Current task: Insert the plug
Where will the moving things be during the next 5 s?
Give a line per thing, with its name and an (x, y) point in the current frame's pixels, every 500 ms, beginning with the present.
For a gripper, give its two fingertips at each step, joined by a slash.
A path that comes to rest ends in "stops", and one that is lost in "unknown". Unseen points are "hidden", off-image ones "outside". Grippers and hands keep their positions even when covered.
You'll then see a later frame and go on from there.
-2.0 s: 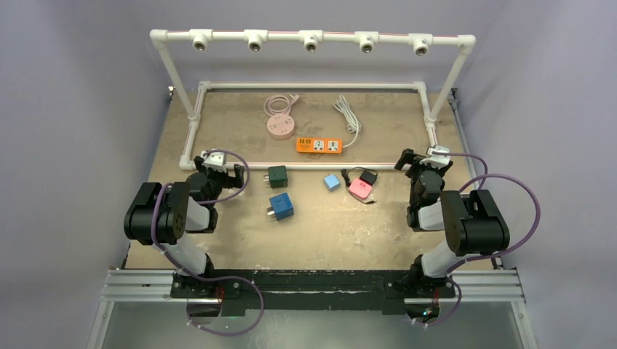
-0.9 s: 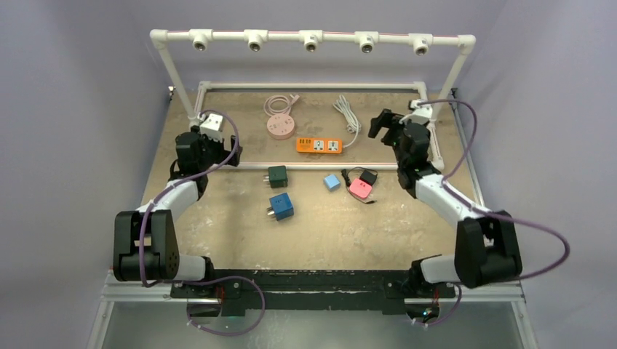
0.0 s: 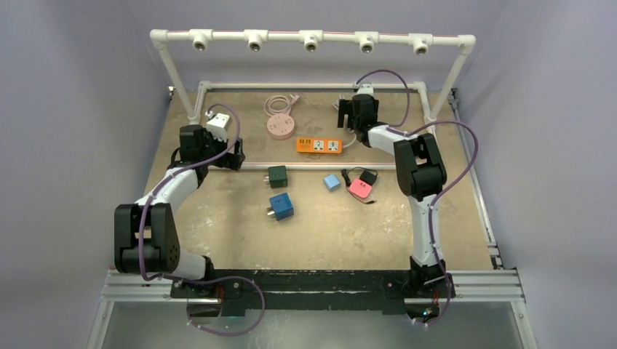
orange power strip: (319, 146) (316, 148) (305, 152) hidden (319, 185) (318, 215) (336, 240) (343, 242) stops
robot's left gripper: (221, 150)/(244, 157) (219, 150)/(243, 156) (218, 149)/(241, 155) (217, 151)/(240, 157) (217, 152)/(239, 158) (217, 151)/(239, 157) (232, 152)/(253, 162) (261, 155)/(277, 174) (303, 191)/(307, 217) (328, 229)/(326, 254) (328, 236)/(328, 246)
robot's right gripper: (342, 117)/(363, 117) (348, 121)/(352, 121) (327, 111)/(335, 111) (315, 126)/(324, 125) (307, 124)/(317, 124) (324, 180)/(334, 181) (381, 190)/(389, 194) (398, 202)/(411, 211) (394, 193)/(411, 205) (404, 162)/(424, 178) (403, 157)/(423, 171)

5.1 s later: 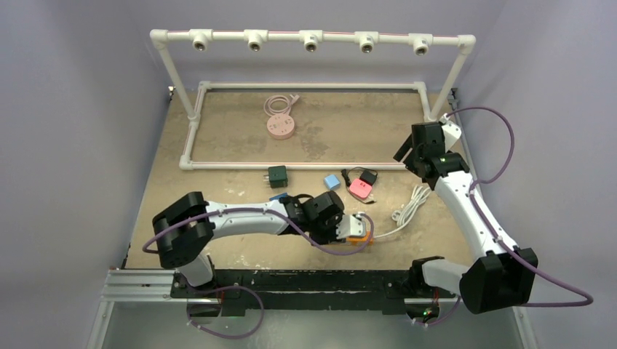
round pink power socket: (281, 126) (281, 126) (281, 126) (281, 126) (281, 126) hidden hidden (280, 125) (278, 124) (270, 128) (258, 138)
robot's left gripper: (329, 234)/(329, 242) (336, 228)/(337, 234) (336, 231)/(337, 235) (331, 232)/(333, 234) (327, 219)/(336, 232) (299, 152)/(315, 169) (277, 124)/(295, 141) (275, 111)/(294, 124) (276, 111)/(297, 120) (268, 110)/(287, 117) (252, 132)/(270, 142)
robot's right gripper: (403, 156)/(423, 170) (397, 157)/(419, 170) (379, 175)/(395, 181) (363, 217)/(367, 218) (362, 223)/(364, 224) (356, 183)/(371, 189) (350, 179)/(372, 186) (348, 179)/(372, 187) stops

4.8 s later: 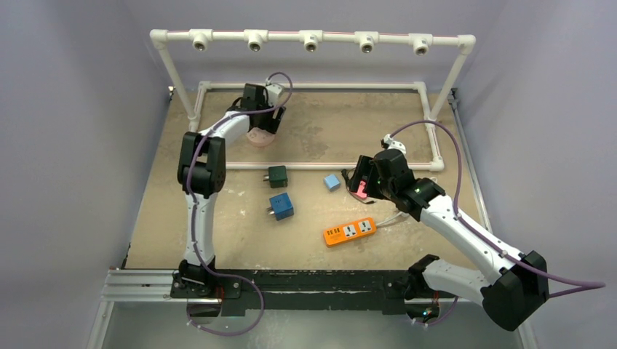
round pink power socket: (261, 134) (253, 142) (250, 146) (243, 147) (230, 147) (223, 157) (228, 194) (235, 230) (247, 230) (255, 229) (255, 228)
robot's left gripper: (261, 120)/(278, 127) (254, 123)/(273, 132) (254, 120)/(271, 126) (265, 121)/(265, 122) (251, 111)/(252, 112) (241, 147)/(241, 148) (249, 211)/(249, 212) (270, 240)/(269, 241) (292, 236)/(291, 243) (304, 212)/(302, 241) (256, 168)/(268, 189)
robot's right gripper: (349, 183)/(372, 188) (347, 184)/(370, 189) (348, 185)/(370, 189) (349, 186)/(369, 189) (349, 186)/(367, 189) (348, 182)/(368, 184) (346, 181)/(369, 184) (349, 181)/(372, 184) (348, 182)/(372, 185) (344, 183)/(370, 186) (297, 206)/(323, 199)

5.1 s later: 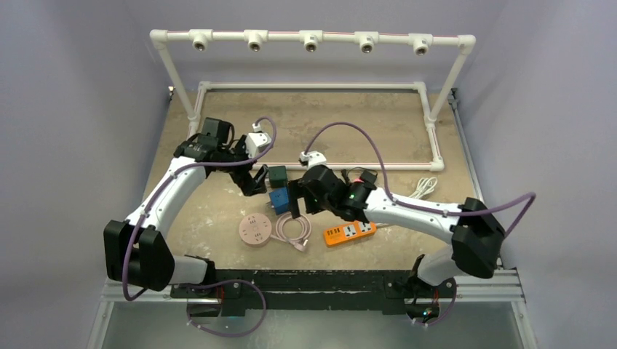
large blue cube plug: (281, 201) (280, 201) (279, 201) hidden (279, 166) (274, 161) (272, 163) (271, 167) (270, 172) (270, 174) (276, 160)
robot's left gripper: (255, 170)/(267, 190) (239, 168)/(256, 184) (236, 169)/(252, 185) (243, 167)/(255, 188) (248, 146)/(258, 175) (261, 149)/(267, 183) (259, 149)/(260, 179) (259, 149)/(262, 180) (262, 156)/(262, 180) (269, 175)/(266, 185) (267, 148)/(270, 168)
robot's right gripper: (290, 206)/(316, 198) (270, 207)/(294, 196) (269, 204)/(288, 194) (274, 198)/(289, 191) (276, 166)/(293, 160) (271, 159)/(288, 153) (271, 157)/(286, 149) (275, 162)/(287, 153) (267, 174)/(276, 163) (266, 177)/(275, 167) (276, 162)/(292, 141)

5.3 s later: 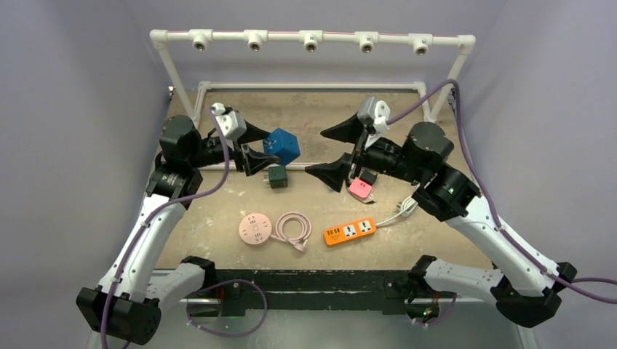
large blue cube plug: (281, 147) (286, 135) (286, 131) (287, 128) (287, 128) (273, 137) (267, 144) (269, 147) (272, 144) (281, 151) (310, 163)
robot's left gripper: (274, 138)/(280, 156) (278, 127)/(280, 142) (277, 124)/(278, 138) (276, 117)/(280, 141) (257, 106)/(271, 144) (266, 120)/(271, 157) (272, 130)/(275, 156) (275, 135)/(278, 156) (278, 133)/(282, 154) (278, 133)/(283, 159) (285, 194)/(274, 223)
robot's right gripper: (305, 166)/(319, 134) (294, 147)/(309, 119) (285, 136)/(296, 119) (283, 126)/(292, 116) (286, 122)/(300, 114) (272, 135)/(286, 128) (266, 141)/(279, 133) (264, 150)/(280, 143) (263, 150)/(277, 145) (266, 147)/(279, 143) (311, 163)/(329, 162)

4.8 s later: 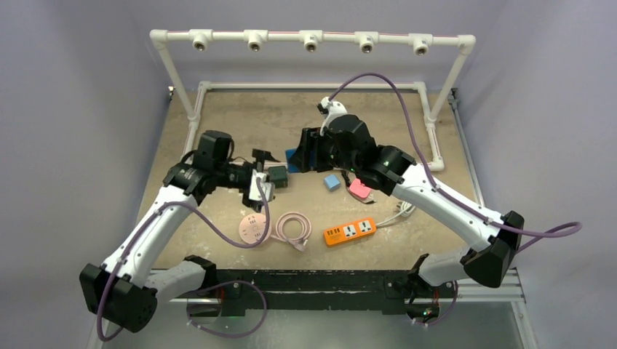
round pink power socket: (255, 228) (255, 228) (260, 224) (270, 214) (277, 211) (275, 220) stops
large blue cube plug: (298, 160) (334, 168) (338, 166) (340, 164) (342, 161) (343, 159) (323, 176) (301, 196) (284, 214) (282, 217) (280, 220)
robot's left gripper: (282, 166)/(276, 198) (297, 220)/(281, 241) (296, 243)/(292, 247) (300, 236)/(299, 238) (315, 218)/(315, 218) (308, 211)/(319, 233) (275, 173)/(290, 189) (233, 160)/(254, 169) (208, 167)/(230, 171) (207, 172)/(229, 176) (208, 173)/(230, 178)
robot's right gripper: (291, 159)/(308, 156) (327, 166)/(345, 166) (330, 164)/(348, 164) (330, 164)/(349, 163) (335, 160)/(354, 160) (335, 158)/(353, 158) (323, 153)/(341, 152) (290, 206)/(305, 197) (276, 222)/(289, 210) (275, 222)/(287, 209) (274, 227)/(285, 214)

